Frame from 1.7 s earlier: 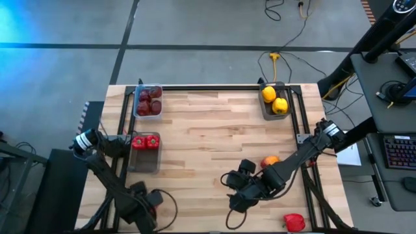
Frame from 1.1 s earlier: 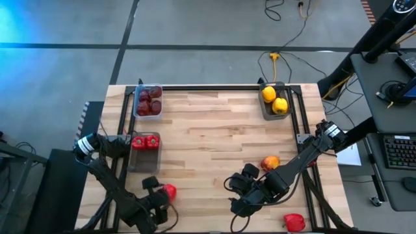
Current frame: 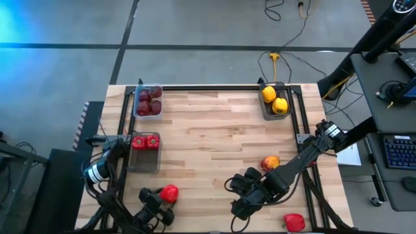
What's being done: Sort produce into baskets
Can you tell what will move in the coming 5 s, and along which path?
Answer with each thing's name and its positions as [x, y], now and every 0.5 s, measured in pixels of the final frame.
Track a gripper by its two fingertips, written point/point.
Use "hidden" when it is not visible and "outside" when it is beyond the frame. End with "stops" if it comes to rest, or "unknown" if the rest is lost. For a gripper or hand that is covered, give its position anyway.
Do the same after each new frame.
red bell pepper: [169, 194] [159, 180] [150, 166] [136, 161] stops
robot's left gripper: [163, 189]/[176, 200] [163, 192]/[173, 201] [144, 164]/[152, 175] [132, 155]/[137, 167] [135, 154]/[136, 167] [138, 156]/[136, 168] [136, 156]/[133, 169] [138, 154]/[134, 170] [135, 152]/[130, 170] [174, 156]/[171, 175] [192, 165]/[187, 183]
robot's right gripper: [232, 203]/[238, 187] [231, 203]/[238, 187] [227, 197]/[235, 181] [227, 198]/[235, 182] [224, 193]/[233, 178] [224, 195]/[234, 181] [223, 197]/[232, 183] [223, 197]/[232, 183] [224, 199]/[233, 184] [235, 202]/[244, 187] outside/[275, 216]

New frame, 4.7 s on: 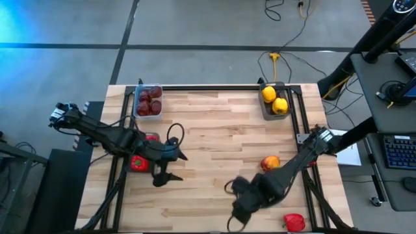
red bell pepper: [294, 222] [294, 222] [294, 222] [294, 222] [294, 222] [295, 222] [298, 222] [301, 222] [302, 222] [294, 218] [248, 194]
robot's left gripper: [187, 161]/[182, 179] [196, 167]/[191, 184] [196, 167]/[191, 185] [196, 167]/[191, 185] [196, 169]/[193, 186] [198, 172]/[194, 189] [198, 172]/[195, 189] [199, 172]/[195, 189] [199, 170]/[196, 187] [197, 166]/[194, 184] [186, 165]/[183, 183]
robot's right gripper: [241, 211]/[250, 195] outside/[283, 223] outside/[286, 228] outside/[271, 220] outside/[278, 221] [298, 233]/[292, 213] outside/[295, 216] outside/[296, 215] [299, 229]/[296, 217] [296, 228]/[293, 217] [240, 197]/[241, 186]

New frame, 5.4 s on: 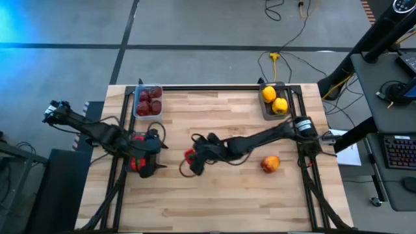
red bell pepper: [192, 156] [187, 157] [187, 157] [187, 155] [187, 154] [187, 154] [187, 154] [187, 153] [186, 152] [177, 149] [157, 146]
robot's left gripper: [168, 149]/[167, 167] [171, 149]/[170, 166] [175, 149]/[173, 167] [175, 149]/[174, 166] [174, 150]/[173, 168] [178, 152]/[177, 169] [182, 147]/[183, 164] [188, 145]/[191, 162] [189, 147]/[192, 160] [177, 143]/[179, 157] [144, 138]/[145, 153]
robot's right gripper: [192, 157]/[196, 150] [186, 157]/[191, 150] [185, 158]/[192, 149] [183, 158]/[191, 147] [183, 154]/[192, 145] [185, 154]/[195, 145] [185, 155]/[195, 146] [186, 156]/[196, 147] [187, 157]/[197, 149] [193, 156]/[202, 143] [198, 158]/[207, 143]

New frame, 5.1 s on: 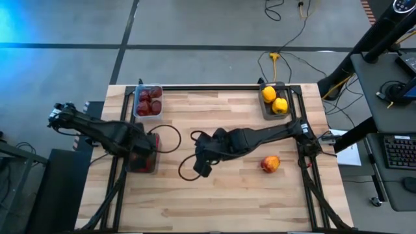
red bell pepper: [139, 163] [137, 164] [133, 168] stops
red bell pepper: [152, 146] [149, 155] stops
robot's left gripper: [143, 141]/[144, 156] [149, 149]/[150, 163] [150, 153]/[149, 168] [144, 148]/[143, 165] [149, 144]/[152, 157] [146, 141]/[149, 153] [157, 132]/[158, 143] [178, 119]/[183, 130] [186, 120]/[190, 133] [184, 118]/[191, 135] [180, 107]/[188, 123]
robot's right gripper: [198, 160]/[208, 145] [201, 166]/[211, 152] [198, 166]/[209, 152] [198, 167]/[208, 152] [198, 167]/[208, 152] [206, 166]/[216, 151] [237, 173]/[244, 156] [257, 171]/[261, 154] [271, 175]/[265, 159] [276, 173]/[269, 158] [272, 170]/[266, 158]

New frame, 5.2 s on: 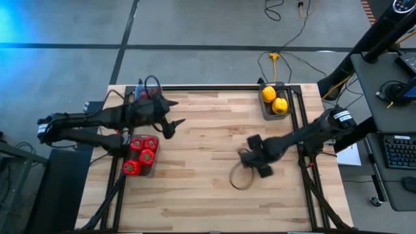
red-orange mango: hidden [209, 125] [203, 130] [203, 131] [203, 131] [203, 131] [183, 115] [163, 102] [151, 98] [171, 96] [199, 95]
robot's left gripper: [178, 104]/[185, 119] [187, 112]/[188, 129] [187, 114]/[192, 128] [196, 115]/[202, 127] [203, 119]/[205, 134] [205, 126]/[206, 140] [193, 110]/[198, 123] [150, 98]/[162, 103] [143, 95]/[157, 98] [148, 95]/[159, 100] [158, 99]/[167, 105]
robot's right gripper: [258, 165]/[254, 152] [207, 131]/[213, 121] [200, 136]/[204, 125] [200, 138]/[205, 125] [203, 140]/[208, 128] [202, 140]/[207, 128] [222, 141]/[227, 126] [233, 138]/[239, 124] [233, 138]/[239, 124] [245, 131]/[251, 120] [248, 125]/[252, 118]

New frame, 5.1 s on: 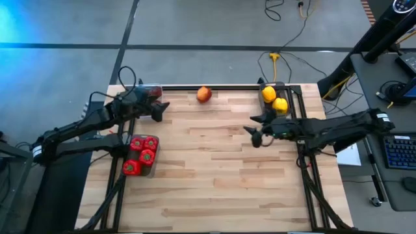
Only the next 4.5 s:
red-orange mango: [204, 94] [204, 95] [204, 96] [205, 97] [208, 96] [213, 95] [216, 92] [219, 89] hidden hidden
robot's left gripper: [160, 97]/[169, 103] [183, 92]/[194, 101] [202, 89]/[208, 102] [195, 89]/[209, 89] [197, 96]/[211, 94] [205, 93]/[219, 94] [210, 92]/[222, 96] [214, 84]/[224, 90] [175, 81]/[186, 88] [137, 89]/[150, 92]
robot's right gripper: [244, 126]/[250, 118] [236, 127]/[245, 116] [241, 130]/[249, 118] [241, 129]/[250, 117] [242, 132]/[248, 119] [242, 133]/[249, 120] [240, 132]/[248, 120] [238, 130]/[246, 118] [237, 128]/[245, 117] [234, 127]/[244, 116]

